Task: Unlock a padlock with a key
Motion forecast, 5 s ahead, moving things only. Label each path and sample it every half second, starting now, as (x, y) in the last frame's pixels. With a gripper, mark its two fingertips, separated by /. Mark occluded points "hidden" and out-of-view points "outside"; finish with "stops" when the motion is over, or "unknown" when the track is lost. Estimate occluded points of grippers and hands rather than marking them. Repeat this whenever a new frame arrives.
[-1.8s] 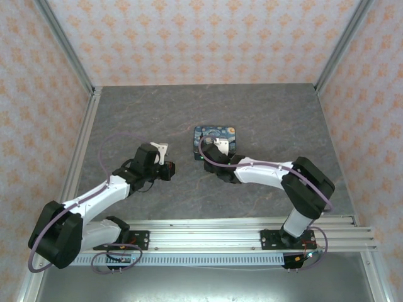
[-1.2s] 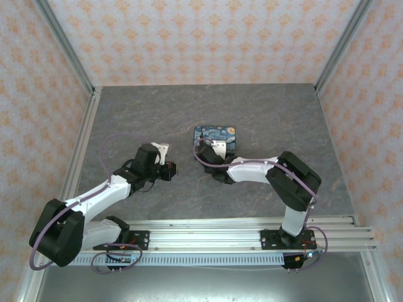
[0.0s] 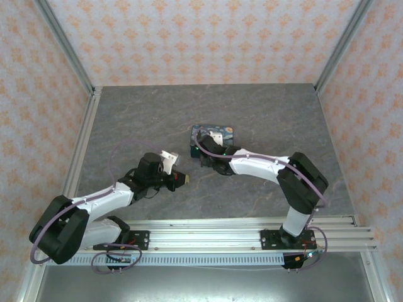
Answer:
small silver keys: (189, 181) (194, 176) (200, 170) (201, 168) (201, 161) (196, 162) (182, 167) (171, 171) (171, 172) (174, 176) (179, 177)
robot's left gripper: (188, 176)/(188, 177) (193, 175)/(193, 175) (199, 167)/(199, 167) (201, 166)/(201, 166) (201, 162)/(201, 162) (199, 160)/(199, 160) (185, 165)/(185, 165) (168, 170)/(168, 170) (170, 175)/(170, 175) (171, 175)/(171, 175) (178, 176)/(178, 176)
robot's right gripper: (206, 158)/(209, 157) (207, 158)/(209, 158) (204, 154)/(205, 154) (205, 153)/(206, 153) (205, 152)/(206, 153) (205, 151)/(206, 151) (204, 168)/(208, 167) (197, 170)/(207, 167) (200, 167)/(209, 165) (198, 162)/(201, 162) (198, 156)/(198, 156)

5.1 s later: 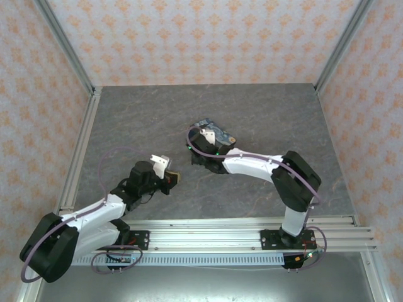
blue Starry Night tin box: (212, 140) (215, 138) (217, 138) (218, 138) (219, 137) stops
small silver keys: (180, 177) (192, 172) (201, 162) (208, 154) (209, 154) (209, 155) (210, 154) (206, 157) (201, 162) (193, 163) (190, 164)
robot's left gripper: (179, 175)/(179, 175) (193, 168)/(193, 168) (204, 156)/(204, 156) (207, 156)/(207, 156) (208, 155)/(208, 155) (207, 155)/(207, 155) (208, 154)/(208, 154) (208, 155)/(208, 155) (200, 159)/(200, 159) (190, 159)/(190, 159) (188, 161)/(188, 161)
robot's right gripper: (199, 155)/(199, 155) (206, 154)/(206, 154) (210, 152)/(210, 152) (211, 152)/(212, 152) (211, 151)/(212, 151) (212, 152)/(212, 152) (211, 152)/(212, 152) (211, 158)/(211, 158) (210, 157)/(221, 156) (213, 157)/(224, 156) (210, 155)/(220, 154)

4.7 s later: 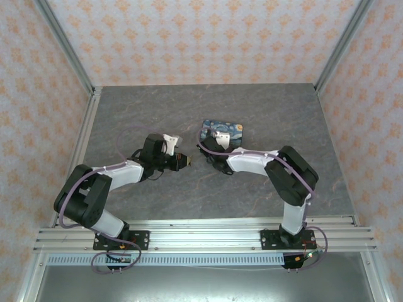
blue Starry Night tin box: (222, 137) (220, 135) (219, 135) (217, 138) (214, 140) stops
small silver keys: (191, 162) (189, 164) (189, 167) (192, 170) (195, 171) (200, 164) (204, 164) stops
robot's left gripper: (189, 160)/(189, 160) (187, 163)/(188, 163) (188, 168)/(188, 168) (191, 170)/(191, 170) (193, 168)/(193, 168) (200, 162)/(200, 162) (203, 162)/(203, 162) stops
robot's right gripper: (212, 156)/(222, 155) (209, 154)/(218, 153) (213, 153)/(216, 153) (206, 155)/(209, 154) stops

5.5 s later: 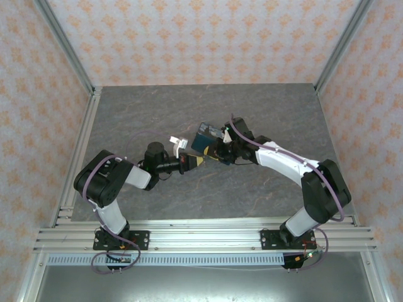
small padlock: (206, 154) (206, 154) (206, 154) (206, 154) (205, 154) (205, 154) (205, 154) (206, 154) (206, 155) (208, 155) (211, 161)
robot's left gripper: (203, 159)/(203, 159) (202, 161)/(202, 161) (202, 162)/(202, 162) (202, 160)/(202, 160) (202, 161)/(202, 161) (201, 158)/(201, 158) (202, 159)/(202, 159) (203, 159)/(203, 159) (205, 159)/(205, 159) (207, 160)/(207, 160) (211, 168)/(211, 168)
robot's right gripper: (206, 155)/(208, 156) (206, 155)/(208, 156) (206, 156)/(208, 156) (206, 155)/(208, 156) (205, 155)/(207, 155) (205, 155)/(207, 155) (205, 155)/(207, 156) (205, 156)/(207, 156) (205, 157)/(207, 157) (206, 157)/(209, 158) (210, 164)/(212, 165)

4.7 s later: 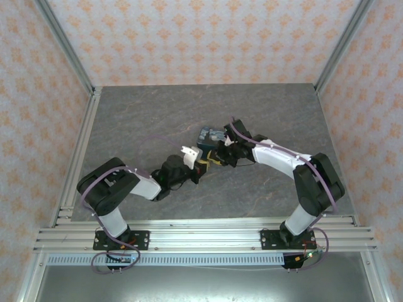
robot's left gripper: (209, 163)/(209, 163) (212, 171)/(212, 171) (211, 166)/(211, 166) (211, 166)/(211, 166) (212, 166)/(212, 166) (213, 169)/(213, 169) (213, 170)/(213, 170) (216, 171)/(216, 172) (217, 170)/(217, 170) (215, 168)/(215, 168) (213, 169)/(213, 169)
robot's right gripper: (208, 160)/(210, 161) (210, 167)/(213, 167) (210, 164)/(212, 164) (210, 164)/(212, 165) (210, 164)/(212, 164) (210, 165)/(213, 166) (210, 166)/(214, 167) (207, 167)/(214, 169) (212, 166)/(221, 169) stops

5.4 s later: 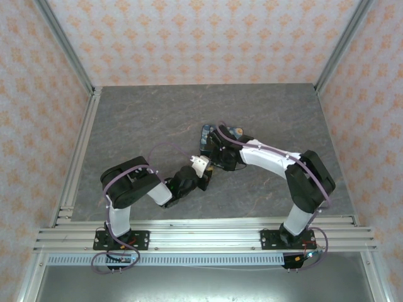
small padlock: hidden hidden hidden hidden hidden hidden (212, 158) (209, 155) (209, 153) stops
small silver keys: (213, 165) (213, 165) (214, 165) (215, 165) (215, 165) (214, 164) (211, 162) (208, 159) (207, 158) (208, 155) (209, 154)
robot's left gripper: (213, 168)/(213, 169) (214, 169)/(214, 169) (215, 169)/(215, 169) (216, 170)/(216, 170) (216, 170)/(216, 170) (208, 162)/(213, 165) (202, 161)/(206, 160) (205, 161)/(210, 158) (205, 161)/(208, 156) (209, 158)/(210, 153) (210, 154)/(210, 153)
robot's right gripper: (211, 165)/(218, 166) (210, 161)/(218, 163) (209, 160)/(216, 162) (211, 162)/(217, 163) (215, 163)/(215, 163) (215, 164)/(215, 164) (211, 160)/(211, 160) (209, 157)/(209, 157) (208, 155)/(208, 155) stops

